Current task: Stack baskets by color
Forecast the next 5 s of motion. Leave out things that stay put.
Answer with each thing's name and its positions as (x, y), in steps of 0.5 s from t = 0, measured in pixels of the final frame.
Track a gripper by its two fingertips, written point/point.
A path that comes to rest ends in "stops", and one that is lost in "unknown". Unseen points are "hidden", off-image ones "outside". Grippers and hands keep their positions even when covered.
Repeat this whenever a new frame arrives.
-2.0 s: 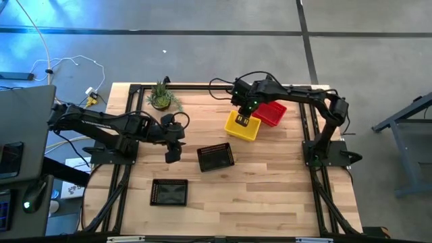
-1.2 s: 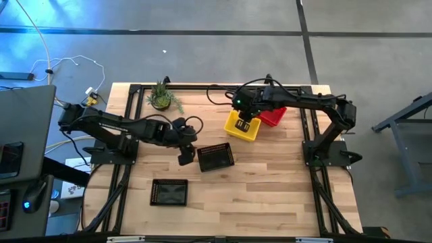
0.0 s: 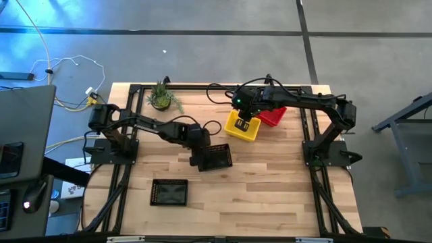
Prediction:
black mesh basket: (214, 157) (210, 161) (200, 165) (189, 171) (178, 179) (168, 186) (166, 189) stops
robot's left gripper: (203, 146)/(203, 152) (200, 151)/(200, 152) (192, 153)/(192, 153) (173, 153)/(173, 153) (164, 163)/(164, 163) (157, 174)/(157, 174) (157, 176)/(157, 176) (158, 181)/(158, 181) stops

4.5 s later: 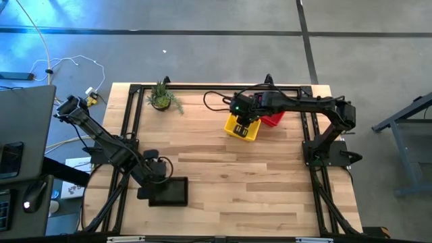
robot's left gripper: (159, 179)/(159, 179) (159, 180)/(159, 180) (158, 180)/(158, 180) (159, 176)/(159, 180) (162, 175)/(161, 182) (166, 177)/(165, 184) (176, 168)/(174, 175) (188, 154)/(188, 161) (190, 152)/(190, 159) stops
robot's right gripper: (239, 121)/(240, 119) (239, 120)/(240, 118) (239, 120)/(240, 118) (239, 121)/(240, 119) (239, 120)/(240, 118) (239, 120)/(240, 118) (257, 111)/(259, 109) (271, 118)/(272, 117) (278, 123)/(279, 122) (271, 125)/(273, 124) (267, 127)/(268, 125)

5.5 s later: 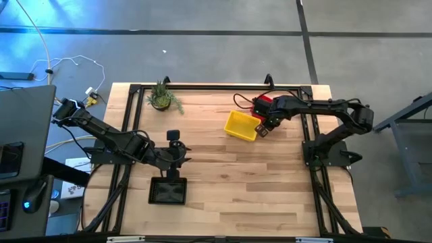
red plastic basket: (267, 110) (269, 108) (271, 105) stops
yellow plastic basket: (242, 126) (242, 126) (242, 126) (242, 126) (242, 126) (242, 126) (242, 126) (242, 126) (250, 129) (259, 131) (266, 131)
robot's right gripper: (268, 126)/(269, 125) (273, 124)/(274, 122) (278, 117)/(279, 116) (276, 118)/(278, 117) (272, 120)/(274, 119) (253, 122)/(255, 121) (244, 125)/(246, 123) (248, 135)/(250, 133) (259, 135)/(260, 133) (270, 133)/(272, 132) (282, 132)/(284, 131)

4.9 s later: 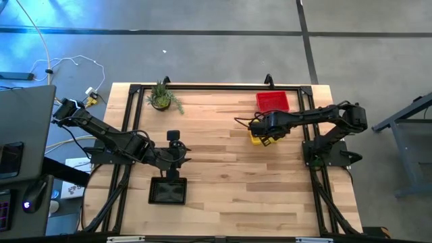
yellow plastic basket: (265, 131) (268, 131) (269, 131) (269, 131) (270, 131) (275, 130) stops
robot's left gripper: (191, 151)/(191, 158) (191, 151)/(191, 158) (191, 151)/(191, 158) (191, 151)/(191, 158) (191, 151)/(191, 158) (191, 151)/(191, 158) (182, 159)/(182, 165) (161, 164)/(161, 170) (152, 170)/(152, 177) (165, 172)/(165, 178) (171, 174)/(171, 180)
robot's right gripper: (279, 132)/(281, 131) (286, 131)/(288, 130) (264, 127)/(266, 126) (243, 134)/(245, 132) (245, 136)/(247, 134) (253, 129)/(254, 128) (247, 131)/(248, 129) (243, 134)/(245, 132) stops

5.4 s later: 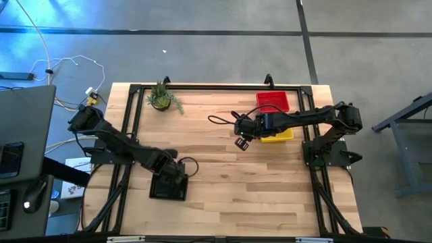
black mesh basket: (169, 186) (183, 169) (184, 147) (175, 140) (170, 139) stops
black mesh basket: (169, 187) (183, 169) (184, 148) (175, 140) (170, 140) stops
robot's left gripper: (173, 174)/(173, 177) (188, 160)/(188, 160) (191, 135)/(191, 136) (175, 132)/(175, 132) (172, 130)/(172, 131) (172, 129)/(171, 132) (172, 129)/(172, 134) (172, 128)/(173, 133) (177, 128)/(177, 133) (183, 132)/(183, 138) (179, 137)/(178, 142)
robot's right gripper: (244, 132)/(245, 131) (244, 131)/(245, 129) (243, 131)/(245, 129) (243, 131)/(245, 129) (244, 131)/(245, 129) (244, 131)/(245, 129) (244, 131)/(245, 129) (245, 131)/(246, 130) (243, 133)/(244, 131) (253, 131)/(254, 129) (260, 132)/(260, 130)

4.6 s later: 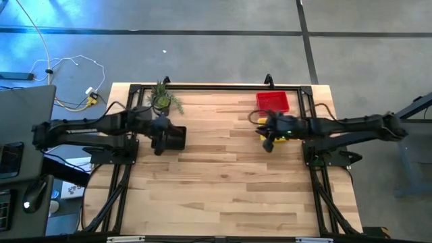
robot's left gripper: (183, 133)/(182, 139) (178, 138)/(178, 144) (176, 141)/(175, 147) (173, 136)/(172, 143) (173, 132)/(174, 138) stops
robot's right gripper: (255, 131)/(256, 129) (260, 133)/(260, 131) (259, 137)/(259, 135) (260, 137)/(261, 135) (265, 131)/(265, 129) (271, 125)/(272, 123) stops

